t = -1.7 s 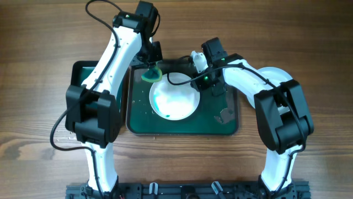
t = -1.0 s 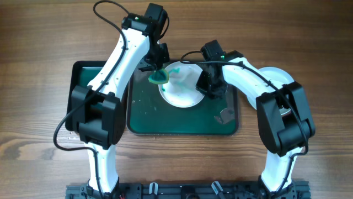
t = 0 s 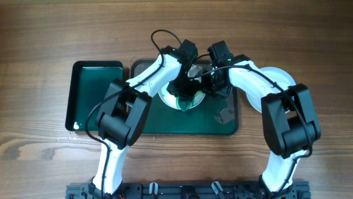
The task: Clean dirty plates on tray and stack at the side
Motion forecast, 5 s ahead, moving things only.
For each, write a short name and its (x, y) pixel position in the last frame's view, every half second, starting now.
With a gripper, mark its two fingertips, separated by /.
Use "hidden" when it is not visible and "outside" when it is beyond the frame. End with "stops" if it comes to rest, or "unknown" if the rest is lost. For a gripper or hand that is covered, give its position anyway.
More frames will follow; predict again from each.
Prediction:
white plate: (181, 86) (178, 85) (177, 84) (181, 84) (197, 81) (219, 70) (217, 78) (255, 77) (274, 88) (273, 95) (273, 94)
green and yellow sponge: (186, 102) (171, 98) (164, 85) (156, 79) (150, 84) (152, 83) (152, 83) (152, 83) (152, 83) (129, 79) (107, 90)
robot's left gripper: (192, 101)/(192, 101) (171, 94)/(171, 94) (160, 81)/(160, 81) (149, 64)/(149, 64) (151, 77)/(151, 77) (151, 77)/(151, 77) (151, 76)/(151, 76) (152, 76)/(152, 76) (152, 76)/(152, 76) (138, 66)/(138, 66) (99, 84)/(99, 84)
robot's right gripper: (204, 93)/(204, 93) (199, 92)/(200, 92) (199, 92)/(199, 93) (199, 92)/(199, 92) (220, 82)/(220, 82) (235, 70)/(235, 70) (234, 68)/(234, 68) (273, 77)/(273, 77) (303, 104)/(303, 104) (286, 85)/(295, 93) (252, 85)/(265, 89)

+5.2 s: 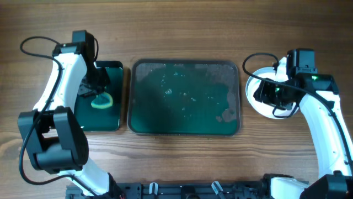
robot's left gripper: (100, 93)/(100, 93) (83, 97)/(109, 89) (85, 83)/(112, 77) (86, 81)/(113, 75) (77, 66)/(108, 58) (75, 64)/(106, 55) (75, 64)/(106, 55) (75, 64)/(106, 56) (75, 64)/(106, 56) (76, 64)/(107, 56) (77, 74)/(110, 70)
robot's right gripper: (255, 96)/(266, 100) (255, 115)/(261, 117) (253, 116)/(253, 116) (254, 103)/(254, 103) (262, 74)/(275, 76) (278, 99)/(311, 102) (271, 92)/(305, 91) (256, 100)/(280, 100) (246, 105)/(275, 99) stops

